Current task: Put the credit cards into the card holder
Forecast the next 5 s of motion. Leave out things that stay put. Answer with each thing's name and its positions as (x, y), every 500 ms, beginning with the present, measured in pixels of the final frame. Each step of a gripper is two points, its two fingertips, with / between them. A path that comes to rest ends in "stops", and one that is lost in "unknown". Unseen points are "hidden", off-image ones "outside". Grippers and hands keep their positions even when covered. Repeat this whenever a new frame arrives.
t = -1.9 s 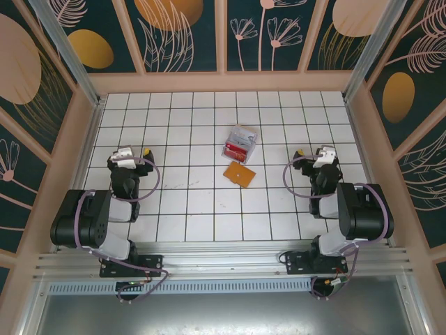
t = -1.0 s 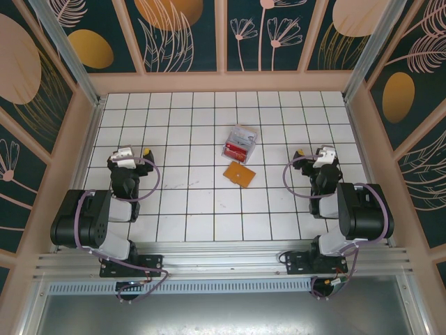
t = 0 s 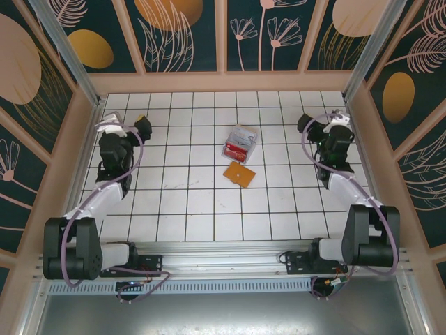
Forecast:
orange card holder: (239, 174) (239, 174) (239, 174) (221, 173) (217, 174) (218, 170) (219, 165) (226, 164) (247, 175) (247, 178) (232, 184)
robot's left gripper: (119, 125)/(142, 117) (185, 146)/(205, 143) (196, 156)/(215, 154) (189, 161)/(209, 158) (174, 157)/(196, 151) (171, 160)/(192, 153) (171, 157)/(192, 151) (180, 153)/(198, 147) (206, 155)/(220, 153) (229, 153)/(240, 155) (211, 153)/(222, 150)
robot's right gripper: (306, 115)/(327, 124) (254, 157)/(269, 159) (245, 176)/(259, 177) (224, 171)/(238, 170) (214, 171)/(227, 168) (212, 177)/(222, 174) (216, 172)/(217, 172) (222, 150)/(222, 150) (252, 167)/(252, 167) (254, 158)/(254, 158) (231, 160)/(231, 160)

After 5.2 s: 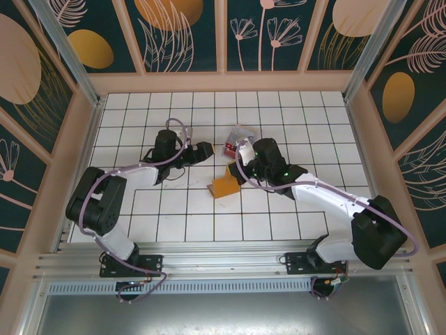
orange card holder: (226, 186) (242, 199) (236, 183) (227, 177) (219, 170) (210, 160) (202, 151) (199, 155) (201, 158) (215, 167) (223, 174)
robot's left gripper: (203, 154)/(214, 149) (203, 163)/(214, 157) (219, 169)/(231, 163) (216, 176)/(226, 164) (219, 176)/(224, 165) (210, 155)/(211, 154) (195, 149)/(197, 148) (184, 150)/(186, 150) (184, 150)/(186, 149) (184, 165)/(193, 160) (202, 171)/(208, 166)
robot's right gripper: (229, 165)/(229, 165) (252, 179)/(252, 179) (234, 170)/(234, 170) (221, 157)/(221, 157) (215, 149)/(215, 149) (223, 153)/(223, 153) (229, 150)/(236, 150) (206, 159)/(214, 164) (200, 156)/(204, 159) (226, 175)/(226, 175) (229, 177)/(230, 177)

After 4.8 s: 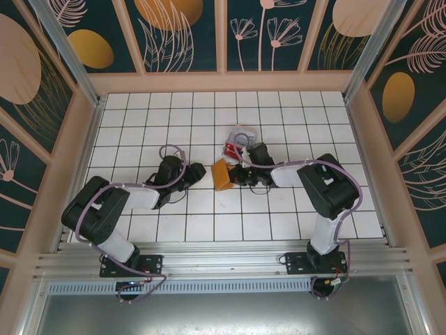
robot's left gripper: (198, 173)/(204, 168) (209, 163)/(215, 157) (210, 166)/(218, 160) (212, 165)/(215, 163) (209, 163)/(209, 163) (207, 163)/(207, 162) (206, 164)/(207, 164) (203, 171)/(203, 171) (199, 178)/(199, 178) stops
robot's right gripper: (228, 178)/(228, 178) (229, 172)/(229, 172) (229, 172)/(229, 172) (228, 172)/(228, 172) (232, 171)/(232, 171) (239, 163)/(243, 164) (227, 170)/(232, 172) (227, 173)/(233, 175) (224, 172)/(230, 173) (218, 173)/(224, 174) (217, 169)/(223, 169)

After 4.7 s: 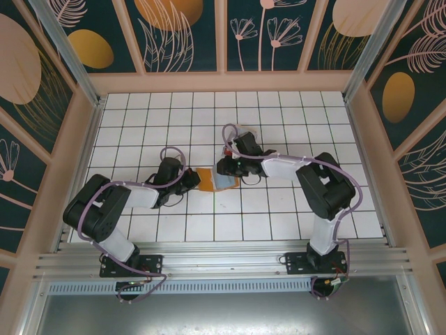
robot's left gripper: (199, 178)/(199, 178) (199, 178)/(199, 178) (199, 179)/(201, 178) (187, 178)/(193, 174) (200, 178)/(203, 176) (201, 172)/(202, 172) (202, 167)/(203, 167) (203, 168)/(204, 168) stops
robot's right gripper: (218, 170)/(224, 171) (216, 169)/(222, 170) (207, 176)/(212, 178) (206, 176)/(212, 177) (207, 175)/(212, 177) (228, 144)/(234, 145) (242, 132)/(257, 131) (242, 137)/(257, 134) (245, 134)/(260, 131) (246, 133)/(259, 130) (247, 128)/(259, 125)

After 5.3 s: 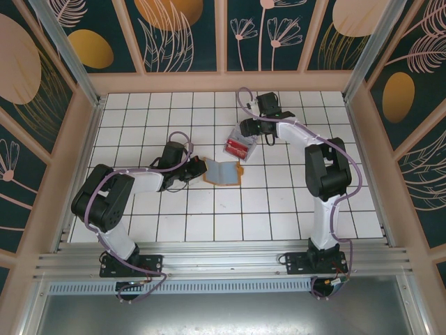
clear plastic tray with red cards: (241, 142) (241, 142) (240, 141) (240, 140) (240, 140) (240, 138) (240, 136) (240, 134) stops
robot's right gripper: (244, 129)/(258, 125) (243, 131)/(256, 125) (244, 133)/(256, 127) (246, 131)/(253, 127) (248, 130)/(255, 127) (249, 129)/(256, 126) (251, 127)/(256, 125) (252, 126)/(257, 125) (255, 125)/(261, 124) (252, 125)/(264, 123) (244, 128)/(258, 124)

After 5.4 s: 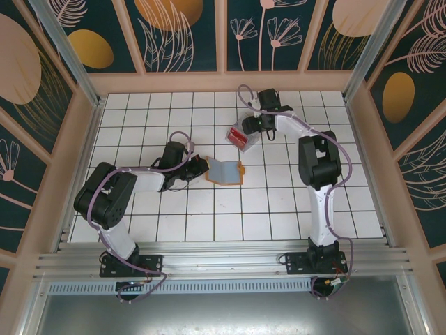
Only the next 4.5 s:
white credit card: (249, 124) (249, 124) (250, 124) (251, 124) (252, 122) (254, 121) (254, 121) (254, 121) (255, 119) (255, 116)
robot's right gripper: (247, 128)/(260, 124) (247, 120)/(260, 117) (249, 124)/(262, 121) (250, 123)/(263, 120) (252, 120)/(263, 118) (254, 119)/(261, 118) (254, 119)/(261, 117) (255, 119)/(262, 117) (257, 116)/(261, 115) (255, 111)/(256, 111)

